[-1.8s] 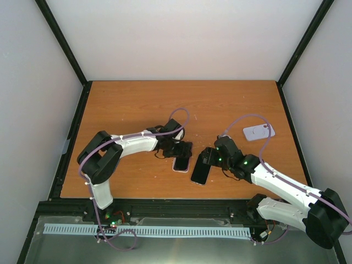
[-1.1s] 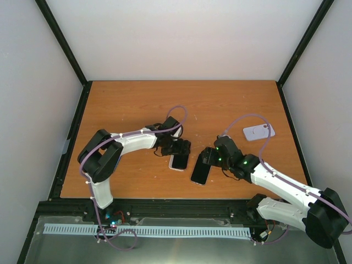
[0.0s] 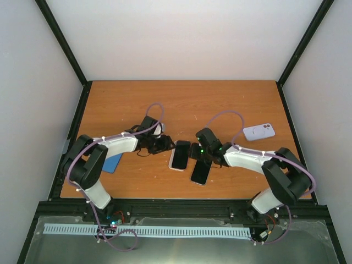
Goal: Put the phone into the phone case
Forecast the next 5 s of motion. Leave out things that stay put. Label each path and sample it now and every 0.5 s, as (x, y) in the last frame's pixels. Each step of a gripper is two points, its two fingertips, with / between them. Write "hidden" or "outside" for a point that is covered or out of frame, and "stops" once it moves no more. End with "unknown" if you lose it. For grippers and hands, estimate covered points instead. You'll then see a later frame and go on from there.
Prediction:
black-screen phone with purple edge: (181, 155) (181, 155) (180, 156) (179, 158) (179, 161) (179, 164) (177, 164) (173, 164) (170, 164) stops
pale pink phone case: (179, 156) (179, 156) (178, 157) (178, 159) (179, 163) (179, 165) (177, 165) (174, 164) (171, 164) stops
robot's left gripper: (165, 149)/(175, 146) (167, 152)/(175, 150) (170, 155)/(174, 153) (171, 159)/(175, 157) (171, 164)/(176, 162) (169, 164)/(174, 161) (167, 165)/(172, 162) (167, 168)/(172, 165) (164, 172)/(170, 169) stops
robot's right gripper: (188, 152)/(194, 154) (185, 154)/(189, 155) (183, 154)/(186, 155) (183, 155)/(185, 156) (184, 159)/(186, 160) (181, 160)/(188, 163) (175, 160)/(184, 164) (173, 158)/(180, 162) (170, 157)/(176, 161) (170, 162)/(174, 164) (172, 164)/(174, 165)

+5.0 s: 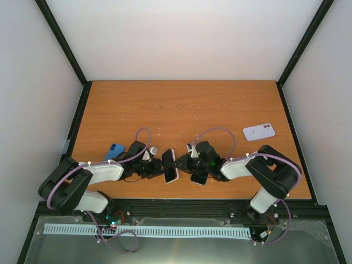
black-screen phone with purple edge: (169, 166) (170, 166) (170, 166) (173, 160) (175, 156) (174, 155) (173, 154) (172, 155) (173, 157) (173, 160) (174, 165)
pale pink phone case: (171, 166) (171, 167) (171, 166) (173, 161) (175, 157) (174, 155) (173, 154) (172, 155) (173, 158) (173, 161) (174, 165)
robot's left gripper: (163, 172)/(169, 169) (163, 172)/(170, 169) (164, 172)/(171, 169) (162, 172)/(169, 168) (164, 159)/(168, 157) (167, 159)/(168, 159) (167, 159)/(168, 158) (167, 157)/(167, 156) (167, 158)/(167, 157) (168, 165)/(168, 165) (168, 169)/(168, 169)
robot's right gripper: (172, 165)/(174, 166) (171, 165)/(174, 167) (172, 167)/(175, 168) (175, 167)/(176, 167) (179, 157)/(179, 158) (177, 158)/(178, 159) (178, 163)/(181, 164) (178, 166)/(180, 167) (179, 168)/(180, 169) (182, 155)/(187, 157) (179, 153)/(187, 154)

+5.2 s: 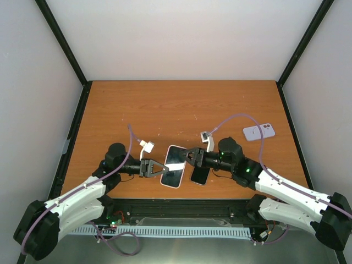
black-screen phone with purple edge: (174, 167) (176, 164) (178, 151) (180, 138) (180, 132) (177, 136) stops
pale pink phone case: (174, 167) (176, 164) (178, 151) (180, 138) (180, 132) (177, 136) stops
blue phone: (113, 158) (113, 158) (113, 158) (114, 158) (114, 158) (114, 158) (113, 158) (113, 158) (113, 158) (116, 158) (124, 159)
robot's left gripper: (168, 169)/(168, 169) (169, 167)/(170, 167) (168, 165)/(169, 164) (173, 143)/(174, 142) (176, 134)/(177, 134) (167, 138)/(177, 134) (136, 131)/(151, 123) (105, 142)/(119, 129) (102, 155)/(115, 140) (103, 159)/(115, 142) (115, 161)/(123, 143)
robot's right gripper: (180, 153)/(185, 154) (185, 152)/(186, 152) (186, 153)/(197, 154) (191, 154)/(205, 156) (194, 154)/(209, 156) (197, 153)/(212, 156) (196, 153)/(212, 156) (206, 142)/(224, 150) (237, 131)/(250, 146) (247, 128)/(258, 143) (248, 126)/(257, 141)

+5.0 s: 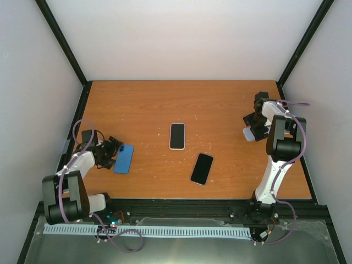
lavender phone case: (259, 132) (259, 133) (259, 135) (238, 132) (202, 137) (178, 143) (169, 150) (167, 148) (165, 149) (160, 153) (162, 170)
blue phone: (124, 159) (128, 160) (131, 161) stops
robot's left gripper: (115, 161)/(123, 143) (123, 167)/(130, 149) (122, 161)/(130, 145) (133, 149)/(139, 139) (140, 140)/(143, 134) (156, 140)/(157, 137) (160, 138)/(160, 136) (163, 141)/(163, 140) (162, 142)/(162, 141) (162, 143)/(162, 143) (167, 163)/(167, 163)
robot's right gripper: (248, 126)/(257, 141) (249, 128)/(257, 142) (250, 132)/(258, 144) (228, 130)/(239, 141) (193, 142)/(203, 146) (172, 150)/(179, 152) (164, 158)/(172, 158) (162, 156)/(169, 157) (161, 156)/(169, 157) (174, 150)/(188, 151) (188, 148)/(203, 149)

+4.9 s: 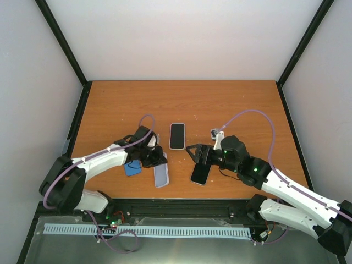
blue phone: (131, 161) (131, 161) (131, 161) (131, 161) (131, 161) (131, 161) (142, 156) (154, 151) (159, 146) (159, 143) (159, 141)
robot's left gripper: (166, 162)/(166, 162) (159, 162)/(173, 156) (133, 160)/(151, 151) (122, 166)/(139, 157) (122, 166)/(140, 158) (123, 165)/(137, 158) (134, 164)/(147, 157) (152, 159)/(160, 150) (156, 149)/(161, 141) stops
robot's right gripper: (187, 148)/(202, 149) (192, 148)/(207, 150) (193, 149)/(209, 150) (193, 149)/(210, 151) (193, 149)/(210, 151) (193, 149)/(210, 151) (185, 155)/(198, 156) (171, 161)/(181, 160) (164, 162)/(174, 160) (156, 153)/(164, 150) (164, 149)/(165, 149)

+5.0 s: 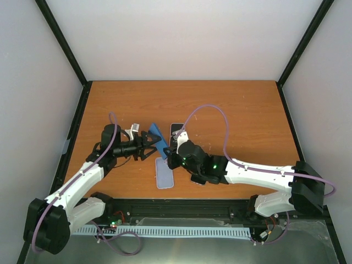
blue phone: (159, 141) (168, 137) (165, 142) (164, 146) (162, 148) (162, 153) (162, 158) (162, 166) (163, 170) stops
robot's left gripper: (157, 148)/(160, 138) (156, 146)/(159, 137) (157, 143)/(159, 133) (157, 142)/(158, 135) (157, 145)/(158, 142) (158, 148)/(159, 147) (157, 155)/(157, 155) (157, 166)/(157, 166) (158, 170)/(159, 169) stops
robot's right gripper: (165, 149)/(166, 149) (177, 147)/(178, 147) (170, 150)/(171, 149) (165, 150)/(166, 149) (164, 154)/(166, 151) (162, 164)/(172, 154) (176, 155)/(194, 146) (174, 161)/(190, 154) (171, 163)/(186, 157) (171, 172)/(178, 170) (172, 176)/(176, 176)

